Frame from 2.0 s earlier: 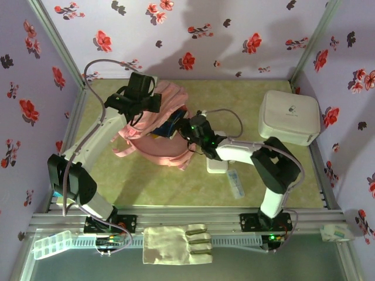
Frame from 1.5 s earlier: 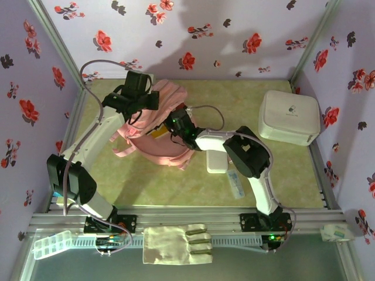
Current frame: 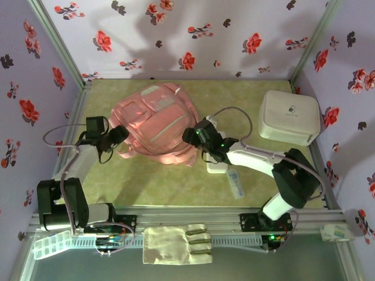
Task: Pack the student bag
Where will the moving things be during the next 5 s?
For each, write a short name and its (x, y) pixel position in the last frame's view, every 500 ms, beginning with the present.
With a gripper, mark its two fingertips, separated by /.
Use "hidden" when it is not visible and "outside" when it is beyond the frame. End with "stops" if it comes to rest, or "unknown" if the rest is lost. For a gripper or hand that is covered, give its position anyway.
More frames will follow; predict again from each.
pink backpack: (156, 124) (156, 124) (153, 118) (150, 116) (152, 115) (156, 114) (157, 114) stops
robot's left gripper: (116, 141)/(125, 132) (121, 141)/(127, 134) (126, 134)/(126, 133) (122, 130)/(123, 130) (127, 136)/(127, 135) (136, 135)/(136, 135) stops
robot's right gripper: (187, 134)/(200, 139) (184, 137)/(196, 141) (184, 134)/(195, 137) (179, 116)/(190, 119) (185, 113)/(199, 114) (155, 151)/(163, 148) (147, 146)/(152, 145) (148, 144)/(151, 143) (151, 144)/(152, 143) (174, 146)/(176, 146) (173, 144)/(174, 144)

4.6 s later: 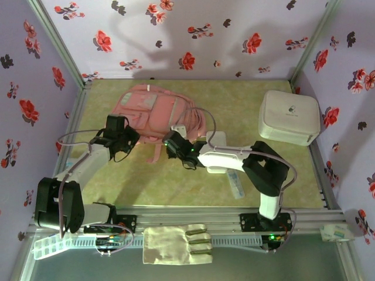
pink backpack: (159, 115) (159, 116) (159, 116) (156, 115) (147, 114) (142, 114) (142, 114) (143, 114) (144, 115) (146, 116) (150, 118)
robot's left gripper: (137, 137)/(138, 137) (137, 137)/(138, 137) (139, 140)/(139, 140) (124, 133)/(130, 127) (114, 134)/(127, 121) (128, 147)/(132, 132) (132, 146)/(134, 137) (133, 143)/(134, 142) (135, 142)/(135, 142) stops
robot's right gripper: (173, 145)/(176, 145) (174, 144)/(175, 144) (193, 141)/(194, 141) (174, 146)/(174, 146) (154, 143)/(155, 143) (149, 144)/(149, 144) (149, 145)/(149, 145) (159, 145)/(159, 145) (179, 140)/(180, 140) (179, 141)/(180, 140) (189, 134)/(189, 134)

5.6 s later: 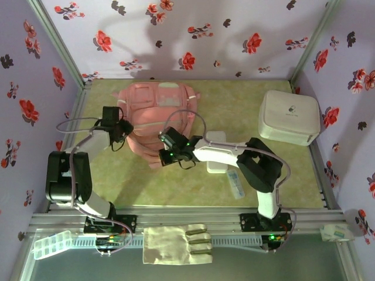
robot's left gripper: (127, 131)/(130, 128) (121, 140)/(128, 130) (133, 154)/(141, 143) (132, 153)/(139, 146) (130, 149)/(132, 147) (126, 148)/(131, 144) (141, 140)/(154, 139) (159, 141)/(169, 145) (164, 140)/(171, 145) (166, 142)/(170, 145) (168, 143)/(168, 143)
robot's right gripper: (163, 158)/(163, 158) (155, 156)/(155, 156) (153, 155)/(154, 155) (154, 155)/(154, 155) (172, 151)/(172, 151) (180, 145)/(181, 145) (176, 144)/(176, 144) (176, 145)/(176, 145) (176, 146)/(176, 146) (177, 145)/(177, 145) (180, 143)/(180, 143)

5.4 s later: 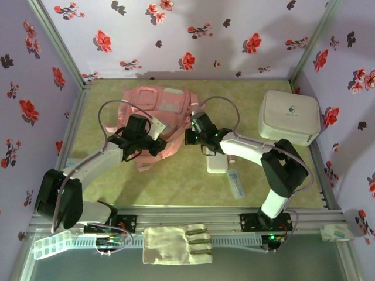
pink backpack: (155, 124) (155, 124) (158, 127) (159, 127) (159, 128) (158, 130) (157, 132) stops
robot's left gripper: (166, 143)/(166, 143) (164, 143)/(164, 143) (158, 136)/(169, 144) (159, 128)/(172, 142) (160, 132)/(168, 144) (163, 133)/(164, 135) (157, 129)/(157, 130) (157, 132)/(158, 133) stops
robot's right gripper: (189, 134)/(189, 134) (196, 122)/(196, 122) (200, 118)/(210, 120) (206, 128)/(223, 131) (207, 128)/(224, 131) (207, 128)/(224, 131) (192, 121)/(207, 124) (179, 113)/(191, 117) (177, 114)/(187, 119) (181, 117)/(187, 120) (183, 117)/(192, 122)

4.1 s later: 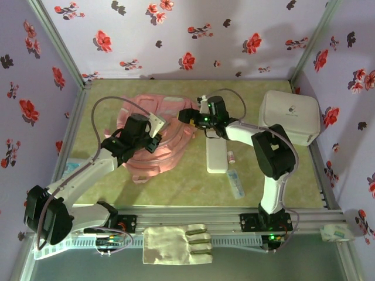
pink backpack: (155, 134) (155, 134) (155, 134) (155, 134) (155, 134) (156, 134) (156, 134) (159, 132) (161, 129) stops
yellow highlighter: (185, 119) (186, 119) (186, 118) (186, 119) (187, 121) (188, 123) (188, 128) (183, 144) (178, 147) (190, 132) (187, 123)
robot's left gripper: (158, 133)/(159, 133) (158, 133)/(159, 133) (158, 133)/(159, 134) (158, 134)/(159, 134) (159, 134)/(159, 135) (159, 135)/(159, 135) (160, 135)/(160, 136) (167, 135)/(168, 136) (175, 132)/(175, 133) (170, 127)/(170, 128) (170, 128)/(170, 128)
robot's right gripper: (178, 117)/(187, 121) (181, 118)/(188, 120) (182, 118)/(190, 122) (180, 119)/(185, 122) (183, 122)/(186, 124) (185, 123)/(186, 124) (188, 126)/(189, 126) (184, 145)/(184, 145) (173, 151)/(173, 151) (189, 130)/(198, 133) (181, 117)/(189, 124)

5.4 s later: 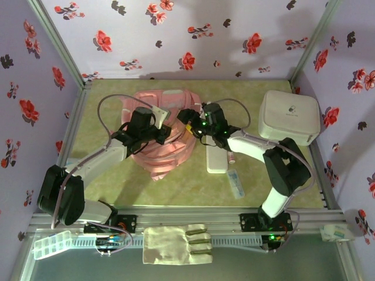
pink backpack: (161, 129) (160, 130) (160, 130) (160, 130) (160, 130) (160, 130) (161, 130) (165, 130) (168, 129) (169, 129) (170, 127)
yellow highlighter: (186, 125) (182, 128) (182, 129) (182, 129) (182, 129) (183, 129) (185, 132) (188, 134) (192, 136) (193, 136) (191, 128)
robot's left gripper: (170, 128)/(171, 128) (167, 125)/(175, 129) (161, 143)/(173, 144) (167, 150)/(176, 150) (168, 147)/(172, 147) (169, 147)/(169, 147) (153, 150)/(153, 150) (164, 151)/(164, 151) (178, 149)/(178, 149) (177, 149)/(178, 149) (170, 142)/(171, 142)
robot's right gripper: (178, 116)/(186, 126) (175, 119)/(180, 126) (176, 122)/(178, 125) (176, 122)/(178, 125) (176, 121)/(178, 124) (176, 121)/(178, 124) (181, 124)/(182, 126) (183, 121)/(187, 129) (187, 127)/(190, 133) (189, 129)/(190, 130) (188, 120)/(189, 122)

